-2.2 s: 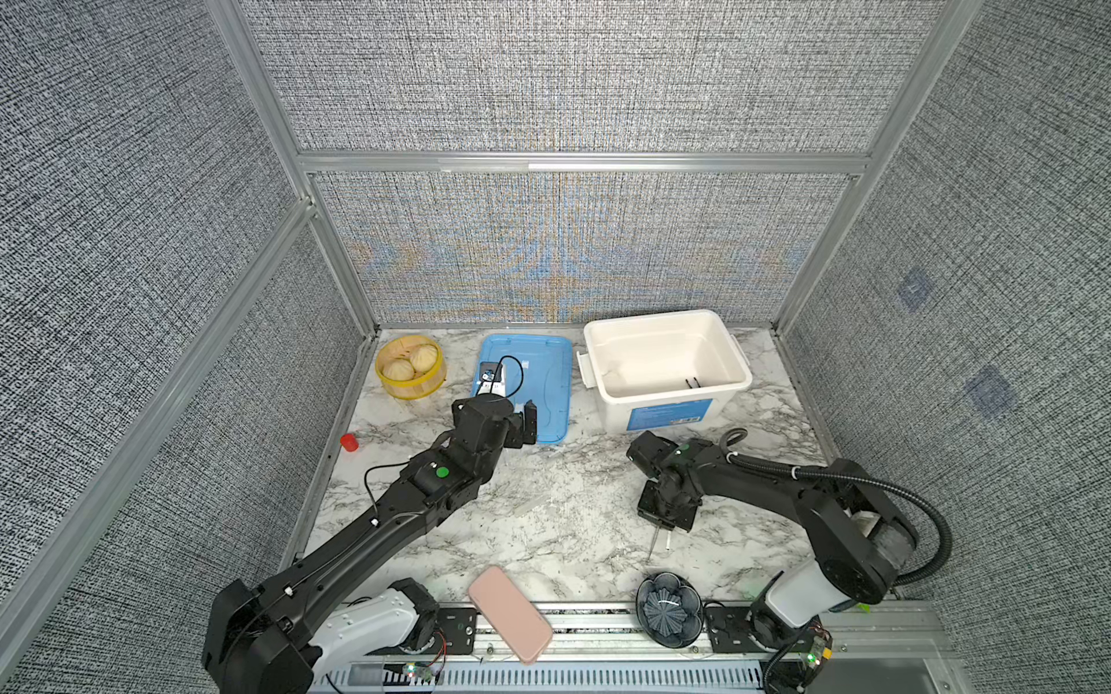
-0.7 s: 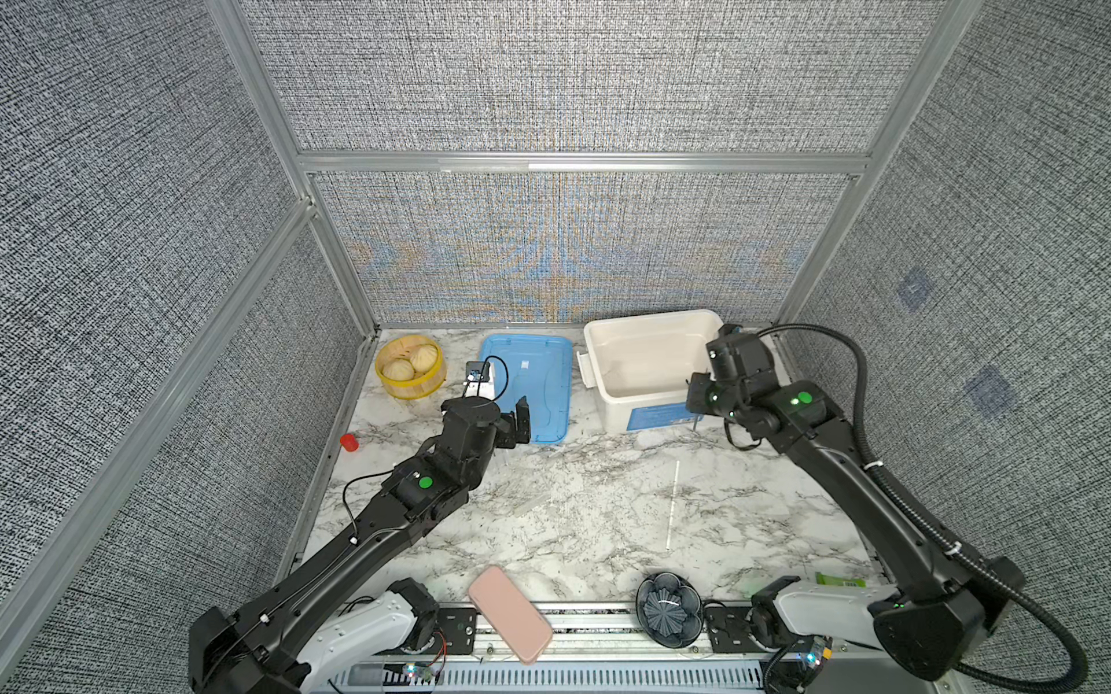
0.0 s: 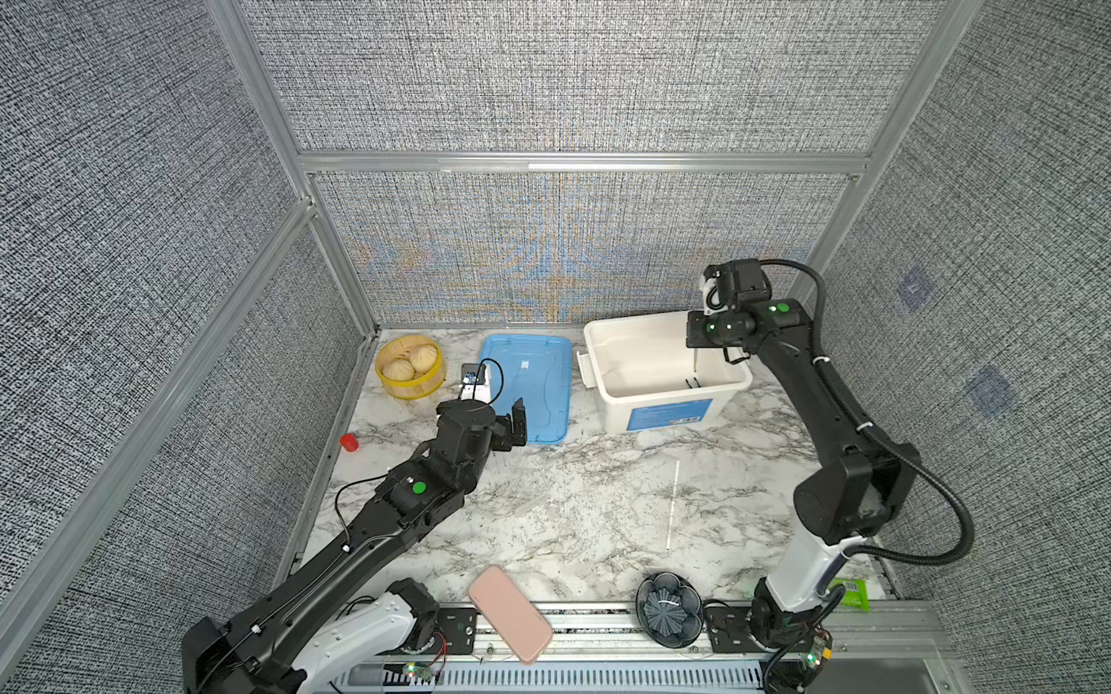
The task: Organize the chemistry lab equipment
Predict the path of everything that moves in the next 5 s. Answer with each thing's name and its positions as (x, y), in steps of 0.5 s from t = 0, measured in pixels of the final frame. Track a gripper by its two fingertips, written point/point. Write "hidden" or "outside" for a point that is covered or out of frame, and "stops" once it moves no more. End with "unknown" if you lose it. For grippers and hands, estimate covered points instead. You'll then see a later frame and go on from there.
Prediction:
thin metal spatula: (696, 349) (689, 361) (681, 374) (675, 383) hidden hidden hidden hidden hidden hidden hidden
robot's right gripper: (696, 331)/(697, 331) (685, 351)/(686, 351) (679, 378)/(680, 378) (676, 392)/(676, 392) (670, 394)/(678, 393) (669, 378)/(681, 377) (675, 350)/(689, 349) (710, 359)/(727, 361) (718, 443)/(745, 450) (678, 498)/(700, 506) (670, 505)/(687, 511)

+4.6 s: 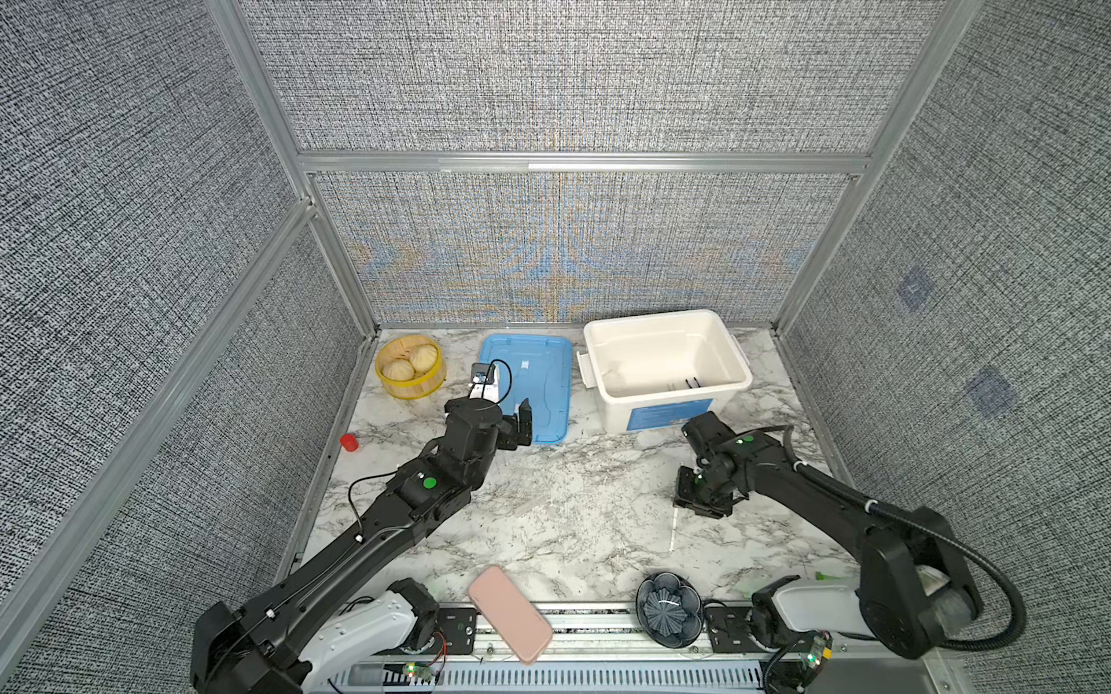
glass stirring rod: (675, 503) (678, 504) (681, 506) (684, 505) (683, 500) (685, 484) (691, 465) (700, 429) (686, 403) (670, 398) (662, 393)
robot's left gripper: (475, 397)/(526, 401) (472, 401)/(523, 405) (473, 401)/(523, 405) (474, 399)/(525, 403) (477, 390)/(528, 394) (508, 391)/(555, 399) (586, 431)/(623, 443) (609, 444)/(641, 452) (631, 442)/(657, 445) (640, 445)/(658, 446) (647, 446)/(649, 447)
robot's right gripper: (675, 504)/(694, 511) (670, 506)/(686, 512) (681, 517)/(683, 518) (680, 514)/(681, 514) (681, 501)/(682, 502) (681, 493)/(682, 493) (684, 479)/(684, 479) (688, 442)/(688, 443) (669, 422)/(669, 423) (655, 417)/(655, 418) (645, 416)/(645, 416)

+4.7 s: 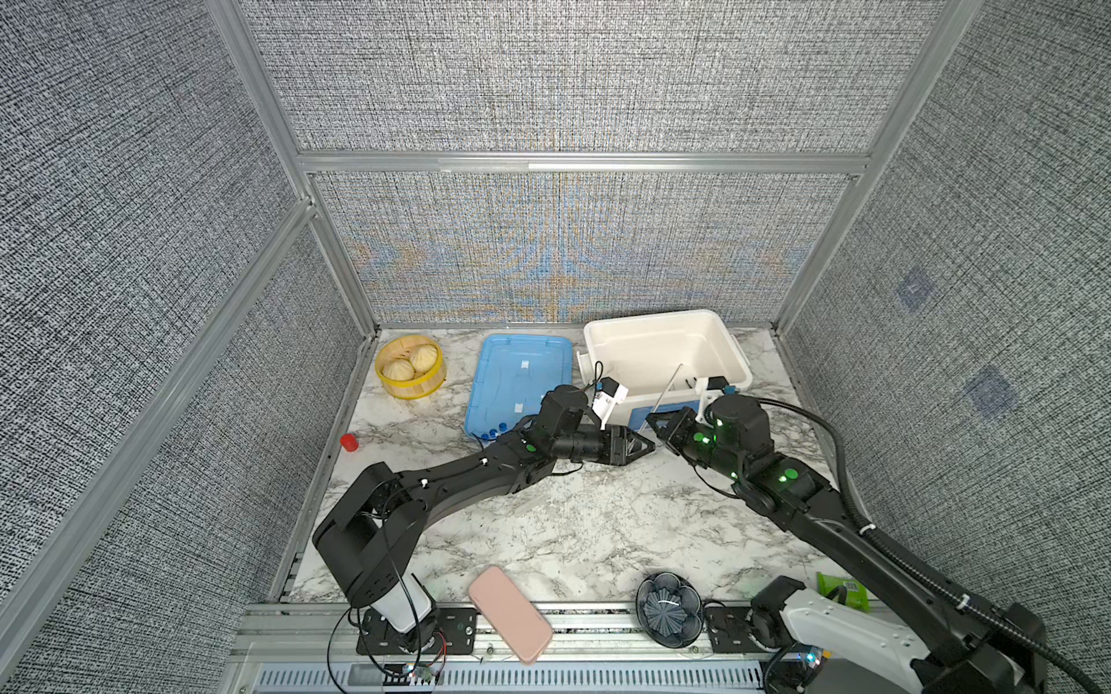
glass stirring rod: (663, 396) (661, 390) (659, 385) (656, 374) (653, 356) (656, 344) (656, 355) (650, 369) (644, 382) hidden hidden
robot's left gripper: (643, 446)/(654, 447) (648, 444)/(650, 445) (648, 438)/(650, 439) (648, 431)/(650, 432) (633, 424)/(650, 433) (565, 412)/(602, 425) (478, 413)/(527, 415) (451, 418)/(503, 415) (439, 421)/(492, 414) stops
robot's right gripper: (648, 416)/(649, 416) (641, 410)/(651, 418) (639, 405)/(658, 409) (633, 398)/(634, 398) (641, 364)/(642, 364) (652, 354)/(653, 354) (656, 363)/(657, 363) (652, 381)/(653, 381) (648, 395)/(649, 395) stops

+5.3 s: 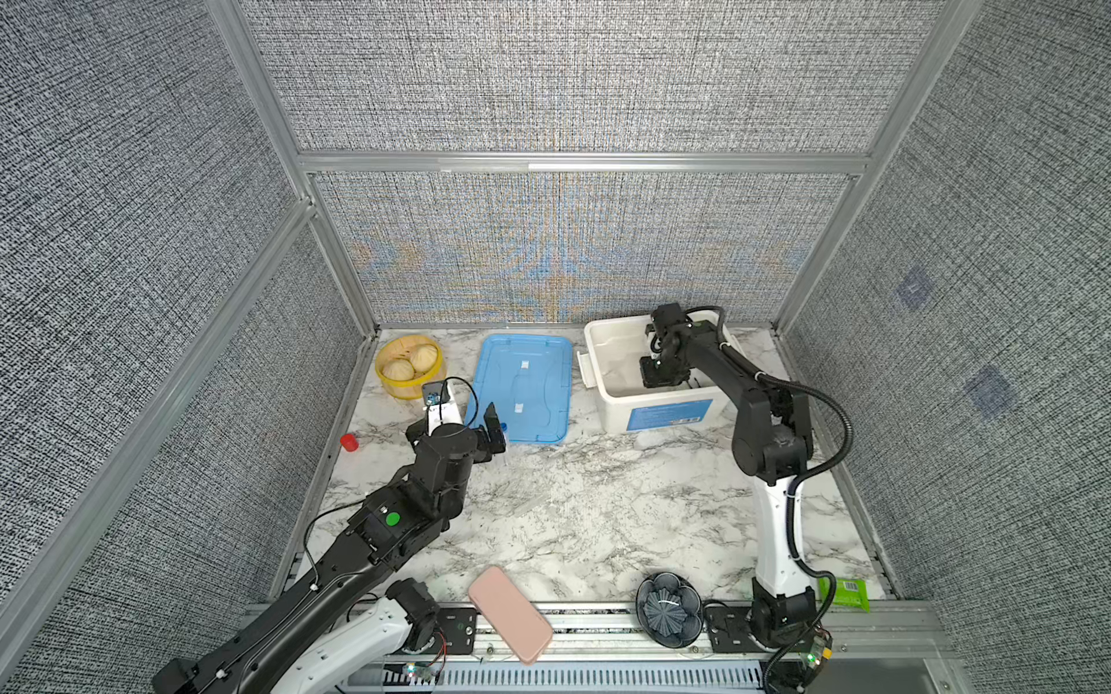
blue plastic lid: (521, 387) (521, 387) (521, 387) (521, 387) (521, 387) (521, 387) (521, 387) (511, 377) (509, 373) (514, 359) (510, 337)
robot's left gripper: (438, 414)/(491, 406) (420, 406)/(474, 394) (398, 409)/(445, 387) (418, 419)/(455, 396) (443, 428)/(466, 415) (454, 435)/(471, 427) (459, 435)/(470, 431) (467, 430)/(470, 429) (471, 425)/(472, 424) (477, 410)/(478, 409) (479, 398)/(480, 397)
robot's right gripper: (645, 384)/(658, 382) (647, 363)/(664, 361) (644, 351)/(662, 348) (642, 357)/(660, 353) (632, 362)/(649, 358) (633, 361)/(650, 357) (635, 361)/(652, 356) (635, 362)/(652, 357) (632, 366)/(649, 361) (603, 371)/(627, 365) (561, 371)/(586, 373)

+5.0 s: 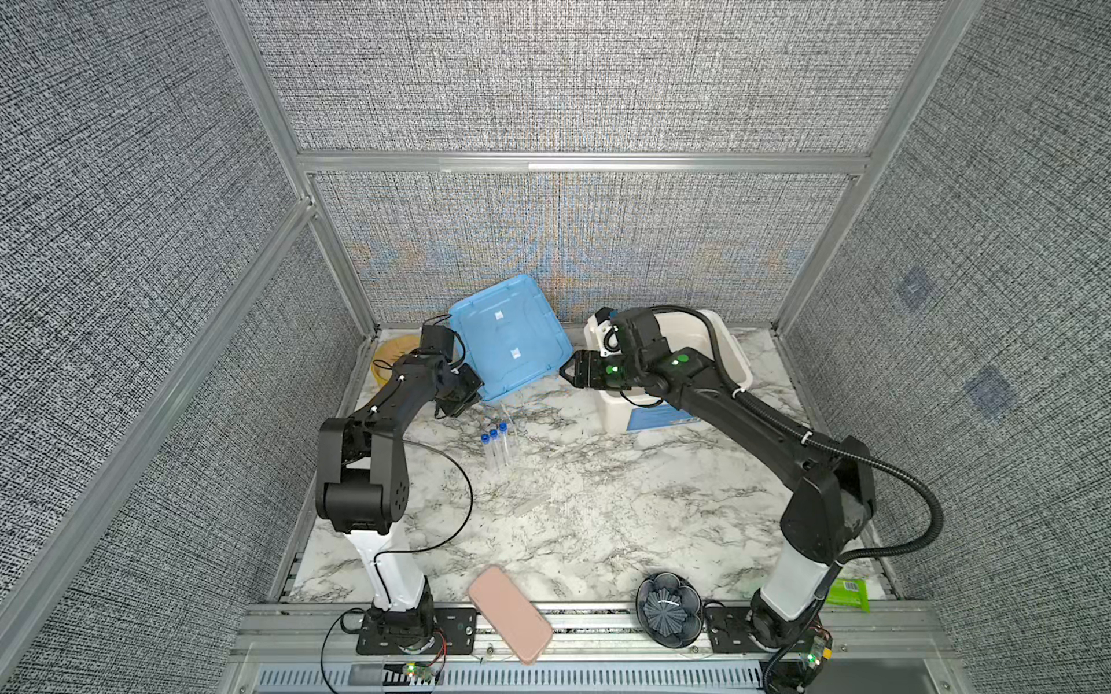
blue plastic lid: (510, 337) (513, 318) (515, 307) (510, 299) (517, 293) (591, 262) (698, 255) (748, 254) (752, 253) (750, 253) (712, 262)
white plastic bin: (665, 370) (665, 370) (665, 370) (665, 370) (665, 370) (665, 370) (665, 370) (665, 370) (665, 370) (661, 371) (642, 375)
robot's left gripper: (479, 398)/(480, 397) (484, 385)/(485, 384) (487, 385)/(488, 384) (488, 383)/(488, 382) (481, 380)/(493, 367) (476, 367)/(501, 351) (559, 364)/(594, 362) (588, 372)/(626, 372) (581, 380)/(609, 381) (575, 378)/(599, 378) (556, 378)/(574, 378)
robot's right gripper: (561, 371)/(586, 373) (551, 358)/(575, 365) (548, 332)/(563, 338) (547, 328)/(551, 330) (556, 329)/(559, 331) (631, 305)/(635, 306) (731, 316)/(737, 317) (777, 323)/(784, 325) (782, 321)/(789, 323) (780, 321)/(787, 323) (756, 320)/(763, 321)

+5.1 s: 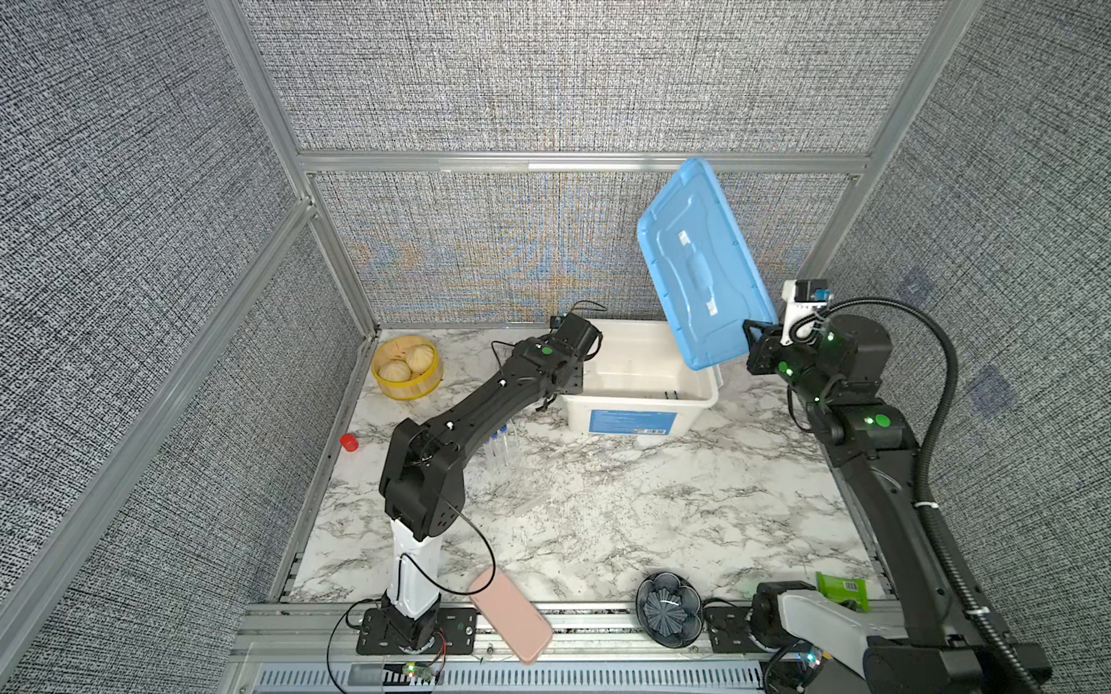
blue plastic lid: (703, 264) (660, 274) (625, 293) (619, 323) (617, 342) (617, 350) stops
robot's left gripper: (547, 378)/(565, 378) (517, 371)/(540, 370) (502, 352)/(538, 344) (501, 348)/(535, 337) (506, 348)/(541, 338) (504, 352)/(539, 344) (503, 353)/(539, 347) (504, 354)/(539, 351) (521, 349)/(555, 350) (520, 351)/(552, 354) (521, 359)/(551, 362)
robot's right gripper: (745, 322)/(752, 322) (714, 319)/(721, 316) (693, 320)/(698, 314) (674, 340)/(678, 335) (669, 368)/(674, 359) (665, 394)/(671, 374) (678, 415)/(679, 386) (680, 364)/(704, 341) (687, 370)/(734, 372) (683, 383)/(730, 383) (678, 380)/(725, 379)

